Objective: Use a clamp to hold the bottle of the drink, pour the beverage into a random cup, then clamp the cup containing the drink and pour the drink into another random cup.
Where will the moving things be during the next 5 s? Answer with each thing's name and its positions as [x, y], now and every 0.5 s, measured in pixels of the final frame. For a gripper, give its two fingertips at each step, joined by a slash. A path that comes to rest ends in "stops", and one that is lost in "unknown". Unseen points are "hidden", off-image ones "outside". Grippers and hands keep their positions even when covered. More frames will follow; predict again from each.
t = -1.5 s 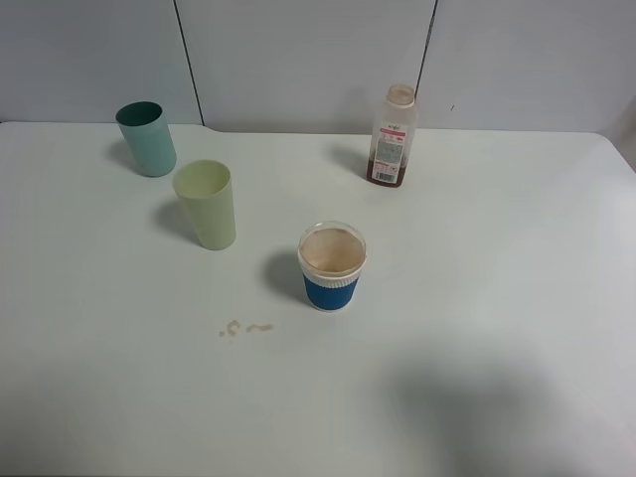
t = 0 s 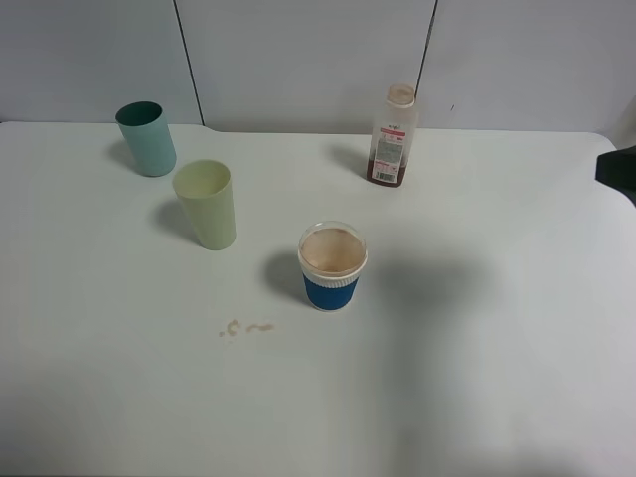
black robot gripper: [596, 177]/[600, 156] [577, 181]/[586, 163] [558, 186]/[572, 169] [575, 165]/[588, 152] [566, 160]/[577, 151] [538, 168]/[549, 160] [516, 160]/[526, 153] [494, 151]/[504, 145] [467, 154]/[476, 148] [457, 140]/[465, 134] [426, 170]/[436, 162]

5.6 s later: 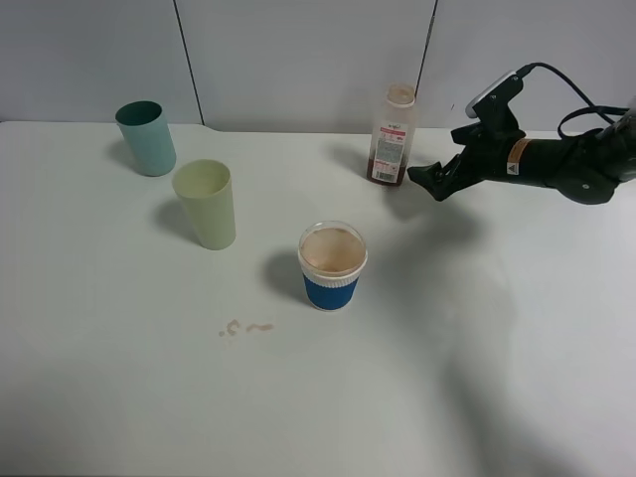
clear drink bottle: [393, 139] [393, 139] [393, 139] [392, 139] [386, 136] [377, 119] [372, 105] [379, 108] [380, 121] [361, 122] [342, 90]
black robot gripper: [407, 173]/[451, 134] [375, 171]/[415, 137] [359, 174]/[401, 140] [356, 166]/[394, 137] [364, 155]/[387, 139] [355, 141]/[379, 124] [350, 130]/[374, 113] [356, 132]/[381, 113] [359, 146]/[385, 125] [342, 149]/[368, 127] [325, 117]/[351, 97]

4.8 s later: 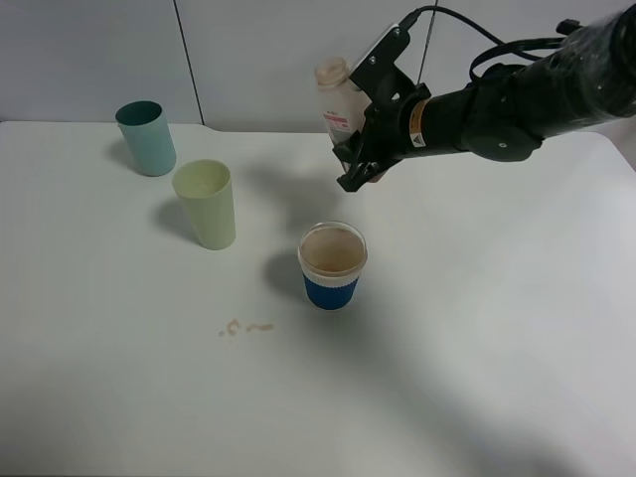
clear drink bottle: [351, 122] [333, 68] [315, 67] [299, 70] [272, 84] [245, 97] [243, 96] [243, 98] [244, 104] stops
black robot gripper: [334, 150]/[360, 127] [315, 94]/[341, 76] [298, 94]/[324, 75] [282, 98]/[309, 76] [258, 109]/[284, 86] [234, 121]/[258, 95] [236, 119]/[257, 93] [239, 122]/[257, 92] [240, 128]/[256, 96] [244, 129]/[256, 97] [246, 132]/[256, 99]

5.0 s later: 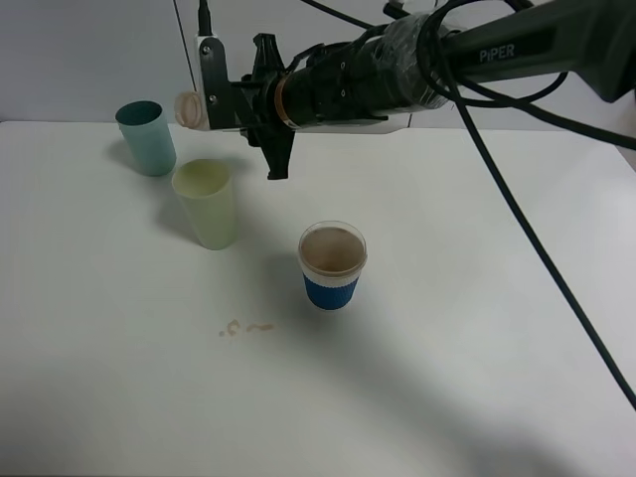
clear drink bottle: [247, 108] [249, 116] [250, 121] [249, 121] [247, 118] [246, 115] [241, 117] stops
black robot gripper: [246, 132]/[256, 99] [250, 140]/[256, 106] [254, 145]/[255, 110] [254, 145]/[253, 110] [254, 141]/[251, 107] [254, 138]/[248, 104] [251, 139]/[242, 106] [249, 138]/[237, 106] [250, 137]/[237, 105] stops

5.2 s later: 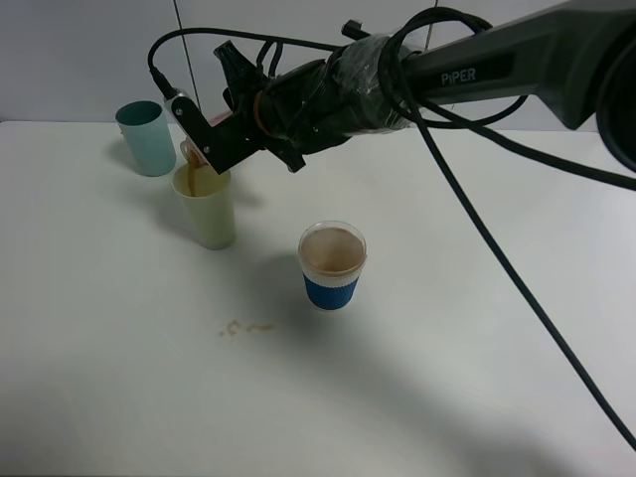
clear drink bottle: [240, 114] [241, 111] [238, 112] [237, 112] [235, 111] [234, 110] [231, 109] [228, 109] [228, 110] [225, 111] [223, 112]
black robot gripper: [254, 134]/[238, 103] [257, 130]/[240, 100] [255, 131]/[237, 101] [254, 130]/[234, 101] [253, 129]/[232, 101] [252, 128]/[231, 100] [251, 126]/[227, 99] [249, 125]/[223, 100] [249, 125]/[221, 101] [247, 125]/[218, 103] [245, 124]/[213, 105]

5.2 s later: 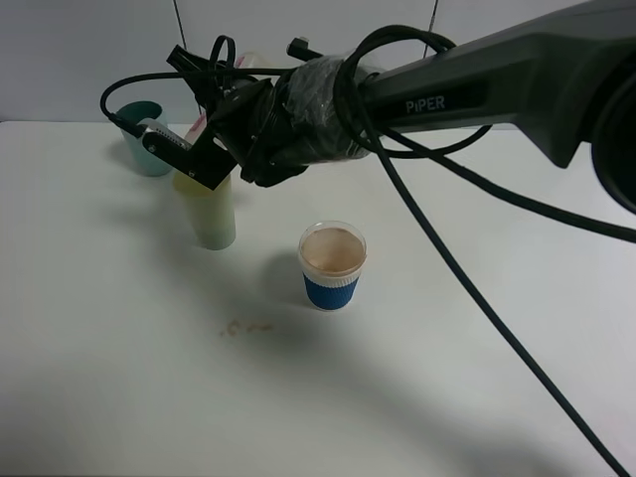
clear drink bottle: [222, 112] [221, 111] [224, 111] [235, 119] [252, 122] [280, 119] [307, 116] [327, 127] [349, 131] [375, 119] [388, 111]
black robot gripper: [244, 123]/[211, 105] [244, 121]/[208, 105] [247, 121]/[210, 105] [247, 136]/[231, 108] [256, 144]/[256, 110] [276, 140]/[286, 112] [296, 137]/[316, 114] [314, 145]/[338, 126] [333, 151]/[358, 133] [353, 139]/[380, 123] [363, 130]/[392, 115]

